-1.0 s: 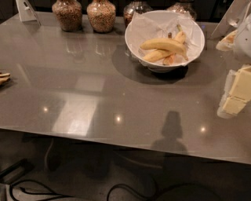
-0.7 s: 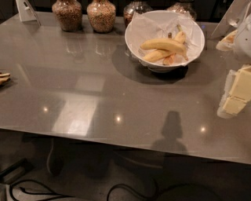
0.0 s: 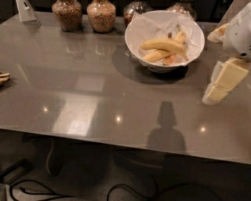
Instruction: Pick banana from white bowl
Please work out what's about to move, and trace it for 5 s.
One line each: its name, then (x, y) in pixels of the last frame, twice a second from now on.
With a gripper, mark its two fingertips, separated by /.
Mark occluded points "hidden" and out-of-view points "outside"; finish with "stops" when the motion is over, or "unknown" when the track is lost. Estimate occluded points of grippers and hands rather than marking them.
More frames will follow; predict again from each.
robot gripper: (207, 102)/(209, 38) (188, 81)/(195, 21) (176, 62)/(189, 9) (177, 62)/(190, 8) (173, 59)/(190, 9) (169, 55)/(187, 14) (165, 53)/(178, 26) (164, 53)/(176, 30) (164, 55)/(176, 33) (165, 54)/(175, 35) (166, 53)/(175, 37)

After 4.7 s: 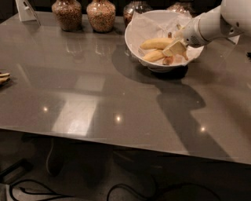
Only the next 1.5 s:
yellow banana: (165, 45) (165, 44) (167, 42) (169, 39)
robot gripper: (165, 54)/(175, 35) (167, 53)/(175, 38) (167, 50)/(175, 36) (168, 47)/(176, 32)

